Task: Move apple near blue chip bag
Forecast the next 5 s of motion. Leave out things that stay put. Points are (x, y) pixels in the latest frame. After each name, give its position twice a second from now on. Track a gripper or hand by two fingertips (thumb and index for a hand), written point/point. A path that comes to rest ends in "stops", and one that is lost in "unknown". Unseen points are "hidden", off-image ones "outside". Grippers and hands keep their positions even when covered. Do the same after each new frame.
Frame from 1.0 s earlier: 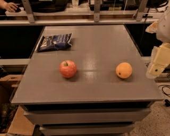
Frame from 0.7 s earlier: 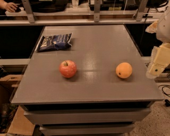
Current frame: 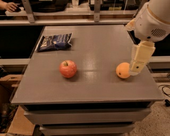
red apple: (68, 69) (68, 69) (68, 69) (68, 69) (68, 69) (68, 69) (68, 69) (68, 69) (67, 69) (65, 67) (62, 61)
robot gripper: (133, 73)/(125, 28) (112, 77)/(107, 34) (93, 80)/(93, 40) (81, 83)/(83, 45) (75, 84)/(78, 48) (71, 84)/(75, 51) (68, 80)/(71, 54) (65, 77)/(68, 58) (63, 76)/(66, 59) (62, 73)/(64, 57) (59, 68)/(61, 51)
human hand: (16, 5)/(18, 7) (17, 5)/(18, 7) outside (13, 4)/(14, 1) (16, 5)/(17, 1) (17, 5)/(18, 2) outside outside outside outside outside

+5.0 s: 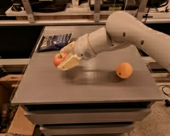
red apple: (62, 61) (59, 53) (59, 49) (63, 48) (64, 45) (64, 45) (61, 47) (58, 48) (56, 47) stops
robot gripper: (59, 68)/(61, 51) (55, 59)/(57, 44) (56, 56)/(58, 40) (59, 54)/(62, 38) (60, 51)/(64, 37) (60, 50)/(63, 37) (58, 52)/(61, 39) (55, 53)/(59, 40) (53, 52)/(56, 39) (53, 55)/(58, 35) (54, 58)/(60, 31)

